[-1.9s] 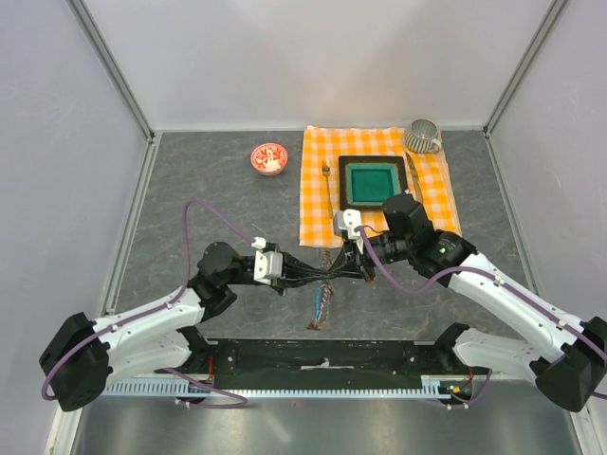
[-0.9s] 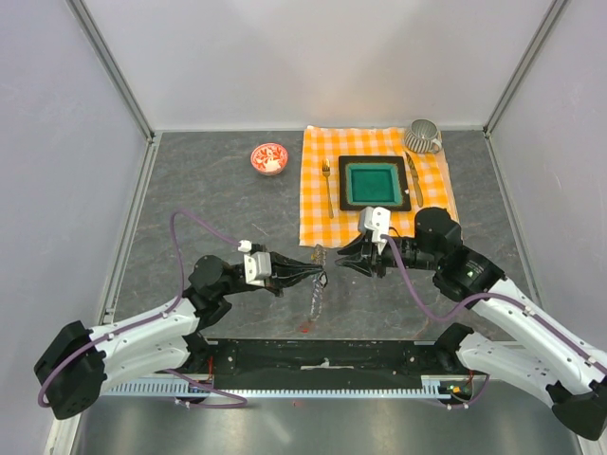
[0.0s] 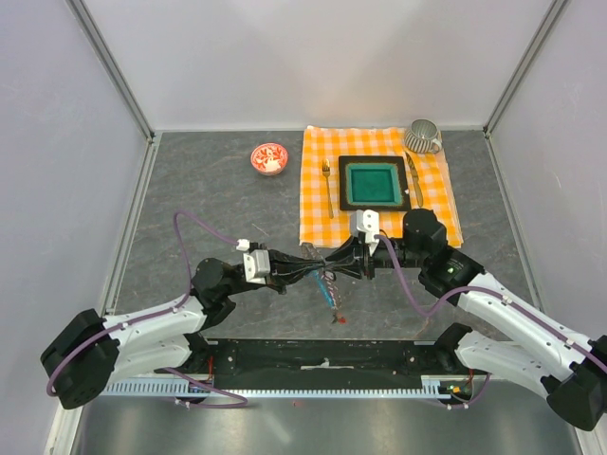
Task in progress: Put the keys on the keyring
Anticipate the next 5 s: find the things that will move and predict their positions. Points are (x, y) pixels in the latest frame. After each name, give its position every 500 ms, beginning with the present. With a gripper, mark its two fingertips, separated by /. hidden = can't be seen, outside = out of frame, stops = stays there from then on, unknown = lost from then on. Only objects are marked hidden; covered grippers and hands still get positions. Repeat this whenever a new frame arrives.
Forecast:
robot's left gripper: (324, 263)/(324, 263) (324, 263)/(324, 263) (318, 250)/(322, 269) (325, 258)/(327, 274) (328, 265)/(329, 275) (332, 273)/(332, 273) (326, 271)/(326, 271) (322, 264)/(322, 264) (322, 260)/(322, 260) (321, 256)/(321, 256) (320, 253)/(320, 253)
robot's right gripper: (325, 267)/(325, 259) (323, 265)/(323, 265) (331, 264)/(331, 264) (335, 269)/(335, 269) (335, 271)/(335, 271) (334, 273)/(334, 273) (336, 264)/(337, 257) (335, 267)/(336, 257) (331, 263)/(333, 251) (324, 265)/(326, 257) (324, 258)/(324, 258)

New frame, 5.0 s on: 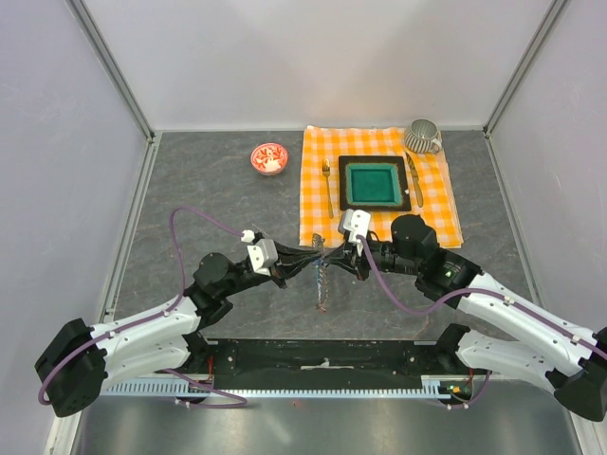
robot's right gripper: (324, 258)/(324, 258) (319, 261)/(319, 261) (313, 264)/(313, 264) (330, 262)/(333, 252) (326, 263)/(328, 252) (321, 262)/(322, 253) (320, 262)/(320, 254) (321, 263)/(322, 252) (321, 265)/(322, 257) (318, 266)/(319, 260) (317, 266)/(317, 262)

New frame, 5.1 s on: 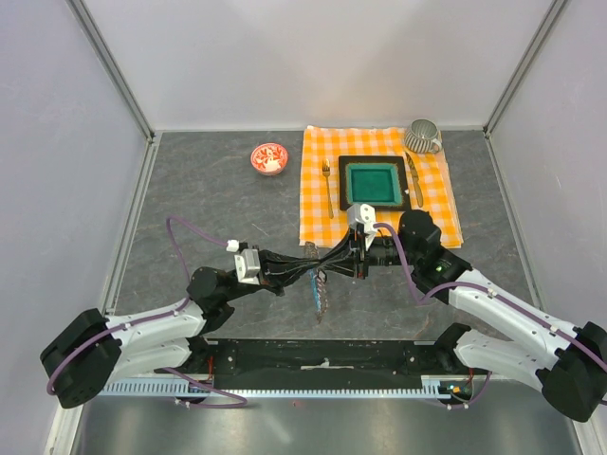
large keyring with blue handle and tagged keys: (317, 280) (318, 284) (329, 281) (334, 288) (333, 290) (330, 291) (327, 290) (323, 286) (322, 284) (321, 286) (321, 290)
robot's left gripper: (319, 261)/(319, 261) (317, 257)/(319, 264) (323, 255)/(327, 270) (329, 266)/(331, 277) (332, 271)/(333, 275) (332, 271)/(332, 271) (319, 278)/(319, 278) (320, 270)/(320, 270) (321, 270)/(321, 270) stops
robot's right gripper: (317, 265)/(317, 263) (323, 264)/(323, 264) (331, 269)/(331, 269) (335, 271)/(335, 271) (334, 272)/(334, 272) (335, 270)/(336, 265) (335, 275)/(340, 265) (328, 273)/(332, 262) (328, 273)/(329, 270) (324, 278)/(324, 278) (323, 282)/(323, 282)

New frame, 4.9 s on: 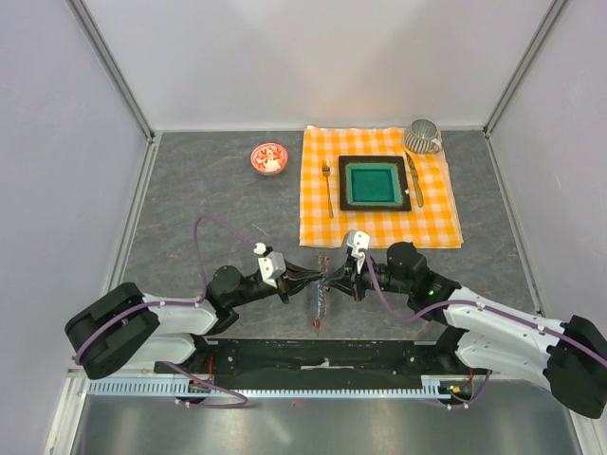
robot's left gripper: (322, 274)/(322, 274) (323, 276)/(323, 276) (324, 277)/(324, 277) (324, 277)/(324, 277) (324, 277)/(324, 277) (325, 279)/(325, 279) (325, 279)/(325, 279) (324, 278)/(324, 278) (324, 279)/(324, 279) (316, 263)/(319, 274) (321, 277)/(323, 287)
robot's right gripper: (323, 282)/(323, 282) (321, 284)/(321, 284) (317, 287)/(317, 287) (334, 269)/(337, 261) (327, 278)/(329, 270) (328, 278)/(330, 270) (327, 282)/(328, 274) (324, 288)/(325, 279) (322, 284)/(322, 284) (322, 285)/(322, 285) (330, 284)/(330, 284)

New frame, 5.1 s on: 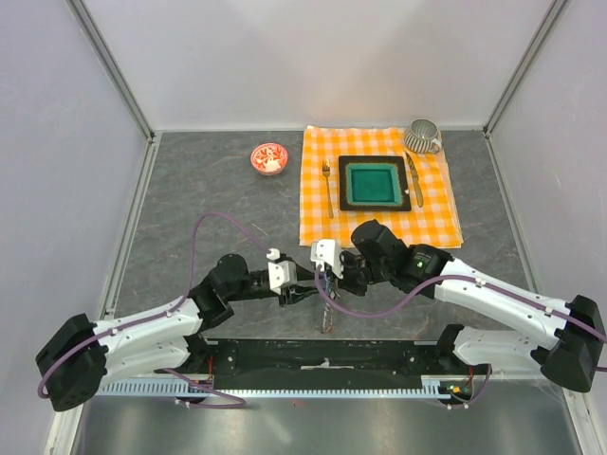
large keyring with blue handle and tagged keys: (328, 298) (328, 300) (330, 301) (332, 299) (319, 298) (317, 295) (318, 294) (318, 294) (318, 295) (314, 301) (283, 302)
robot's left gripper: (323, 278)/(325, 289) (328, 281)/(328, 289) (330, 287)/(331, 288) (331, 282)/(331, 282) (322, 283)/(322, 283) (322, 281)/(322, 281) (323, 280)/(323, 280) (322, 280)/(322, 280) (323, 280)/(323, 280) (320, 279)/(320, 279) (270, 241)/(281, 253)
robot's right gripper: (330, 285)/(330, 285) (330, 288)/(330, 288) (332, 288)/(332, 288) (333, 283)/(333, 282) (331, 284)/(334, 275) (331, 287)/(334, 278) (328, 286)/(330, 282) (326, 286)/(326, 286) (322, 289)/(322, 289) (327, 291)/(327, 291) (313, 278)/(313, 278)

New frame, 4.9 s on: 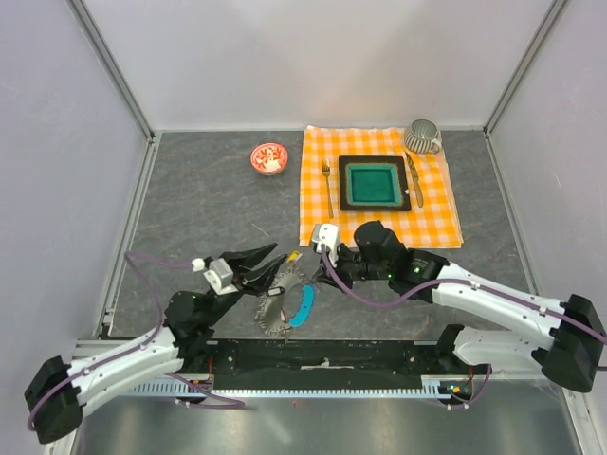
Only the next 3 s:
large keyring with blue handle and tagged keys: (284, 302) (281, 300) (281, 300) (278, 294) (267, 267) (260, 258) (260, 258)
robot's left gripper: (277, 244)/(286, 253) (236, 246)/(262, 252) (247, 271)/(276, 273) (258, 285)/(268, 285) (239, 248)/(242, 247) (200, 212)/(230, 199) (159, 229)/(192, 221)
robot's right gripper: (313, 278)/(313, 278) (315, 261)/(327, 243) (363, 220)/(393, 214) (384, 224)/(415, 221) (390, 224)/(422, 222) (426, 219)/(463, 223) (467, 218)/(506, 232)

